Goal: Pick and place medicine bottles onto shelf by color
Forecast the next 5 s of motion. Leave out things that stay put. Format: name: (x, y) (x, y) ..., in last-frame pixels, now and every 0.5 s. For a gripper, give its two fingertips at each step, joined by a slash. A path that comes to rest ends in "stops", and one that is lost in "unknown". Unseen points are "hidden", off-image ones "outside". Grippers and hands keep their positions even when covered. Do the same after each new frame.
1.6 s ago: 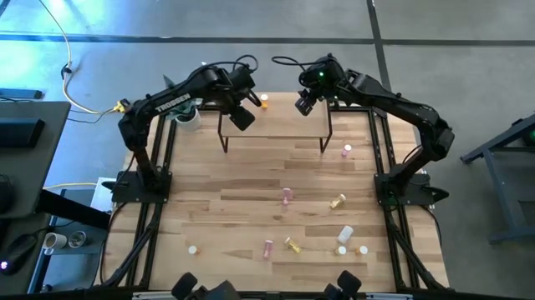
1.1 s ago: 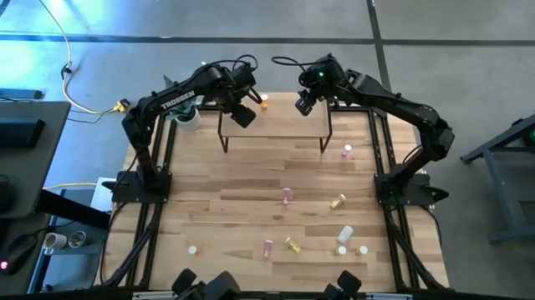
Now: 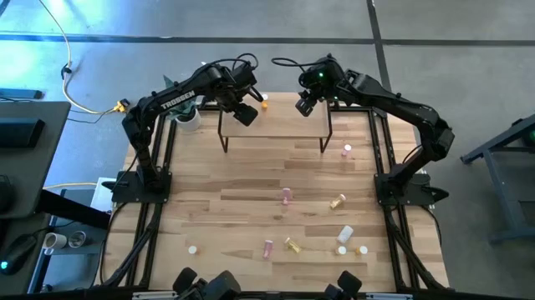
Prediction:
robot's left gripper: (234, 111)/(241, 116) (233, 109)/(239, 114) (230, 105)/(236, 110) (225, 99)/(230, 106) (228, 112)/(232, 120) (233, 135)/(234, 144) stops
robot's right gripper: (299, 94)/(304, 87) (299, 94)/(304, 87) (299, 94)/(305, 87) (302, 100)/(308, 95) (315, 123)/(322, 119) (328, 142)/(336, 137) (352, 137)/(361, 135) (362, 122)/(370, 124) (356, 130)/(365, 132) (346, 143)/(354, 146) (344, 146)/(352, 148)

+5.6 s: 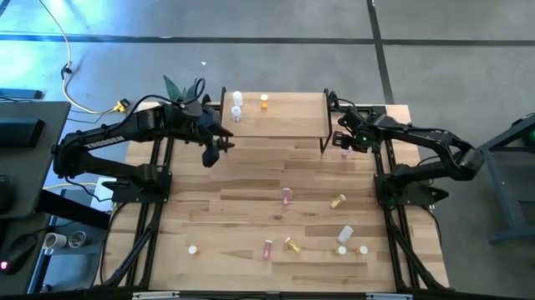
pink bottle with white cap: (346, 151) (347, 139) (347, 126) (348, 119) hidden hidden hidden hidden hidden hidden hidden
robot's right gripper: (344, 148)/(351, 150) (345, 148)/(350, 149) (347, 134)/(352, 134) (346, 103)/(352, 104) (339, 69)/(345, 69) (319, 87)/(324, 85) (310, 100)/(314, 97) stops

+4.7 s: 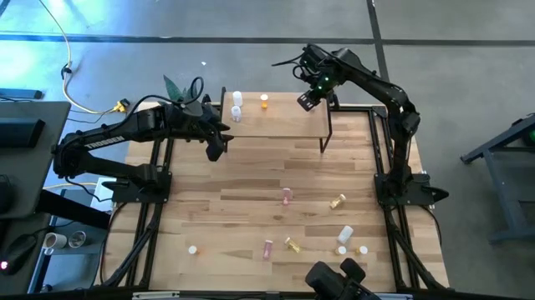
robot's right gripper: (311, 104)/(316, 100) (310, 101)/(315, 96) (312, 100)/(318, 95) (311, 142)/(316, 136) (317, 189)/(323, 184) (315, 220)/(322, 216) (288, 241)/(295, 237) (286, 242)/(292, 237) (292, 246)/(300, 240) (294, 249)/(302, 243) (294, 250)/(302, 243)

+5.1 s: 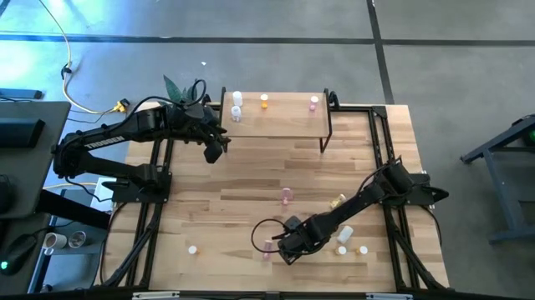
yellow bottle with white cap: hidden hidden hidden (273, 189) (265, 146) (264, 123) (265, 116) stops
robot's left gripper: (227, 132)/(230, 140) (227, 133)/(230, 140) (230, 141)/(232, 149) (232, 139)/(233, 148) (241, 128)/(243, 137) (257, 120)/(259, 129) (262, 117)/(263, 126) (268, 111)/(269, 120) (273, 111)/(274, 120) stops
robot's right gripper: (295, 250)/(302, 243) (297, 248)/(300, 246) (283, 231)/(286, 227) (272, 196)/(275, 192) (263, 151)/(266, 147) (261, 130)/(263, 126) (267, 122)/(268, 118) stops

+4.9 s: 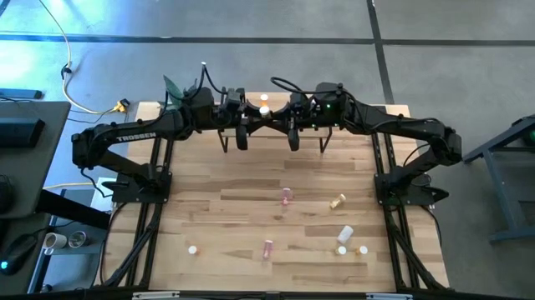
yellow bottle with white cap: (265, 115) (266, 117) (266, 118) (264, 124) (262, 136) (266, 144) (266, 146) (267, 146) (267, 146) (269, 143) (273, 137)
robot's left gripper: (273, 114)/(274, 120) (273, 116)/(274, 120) (273, 116)/(274, 121) (271, 123)/(272, 128) (270, 137)/(271, 141) (274, 145)/(275, 149) (275, 147)/(275, 152) (274, 147)/(275, 151) (274, 146)/(275, 152) (273, 146)/(274, 154) (270, 138)/(272, 147)
robot's right gripper: (265, 123)/(266, 118) (266, 125)/(267, 120) (273, 127)/(275, 118) (283, 98)/(285, 87) (279, 122)/(280, 112) (272, 141)/(272, 131) (270, 148)/(270, 138) (270, 149)/(270, 142) (270, 149)/(270, 143) (270, 146)/(271, 141) (273, 138)/(273, 133)

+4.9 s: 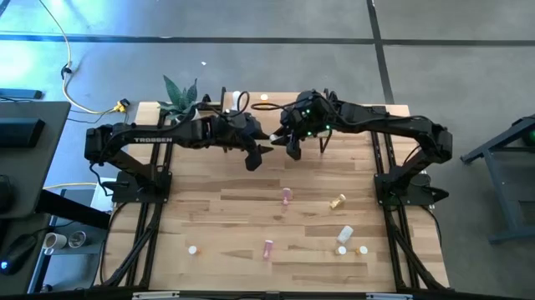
yellow bottle with white cap: (272, 139) (278, 126) (284, 114) (289, 103) stops
robot's left gripper: (270, 139)/(273, 149) (268, 132)/(271, 141) (255, 115)/(259, 124) (244, 105)/(249, 114) (243, 103)/(248, 112) stops
robot's right gripper: (272, 142)/(273, 136) (278, 118)/(280, 112) (287, 95)/(289, 90) (287, 105)/(289, 100) (287, 106)/(289, 101) (288, 104)/(291, 100) (288, 106)/(291, 99) (288, 105)/(291, 98) (288, 102)/(291, 96) stops

